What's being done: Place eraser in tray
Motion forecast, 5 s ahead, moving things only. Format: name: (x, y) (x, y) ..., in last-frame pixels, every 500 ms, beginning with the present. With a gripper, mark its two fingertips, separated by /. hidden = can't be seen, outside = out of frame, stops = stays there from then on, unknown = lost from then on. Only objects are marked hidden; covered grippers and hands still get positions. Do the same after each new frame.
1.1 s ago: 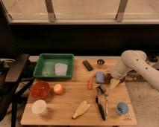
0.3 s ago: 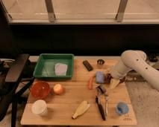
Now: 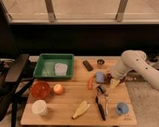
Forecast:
robot's right gripper: (110, 89)/(104, 74) (110, 89)/(104, 74) (110, 88)/(104, 74) (101, 80)/(99, 66) (92, 75)/(92, 61) (90, 74)/(91, 61) (82, 70)/(86, 59) (82, 70)/(87, 60) (82, 70)/(88, 60) (82, 70)/(89, 61) (83, 71)/(91, 63)

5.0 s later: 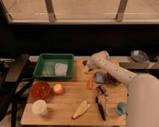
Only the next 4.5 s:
black eraser: (88, 65) (88, 65) (86, 65) (85, 61) (80, 58) (72, 59) (63, 61) (58, 62) (47, 67) (45, 71)
robot's right gripper: (83, 71)/(91, 63) (85, 71)/(91, 65) (87, 69)/(88, 68) (88, 62)/(88, 62) (81, 60)/(82, 60) (68, 63)/(68, 62) (66, 64)/(66, 63) (61, 65)/(61, 64) (51, 69)/(51, 68) (50, 73)/(50, 70)

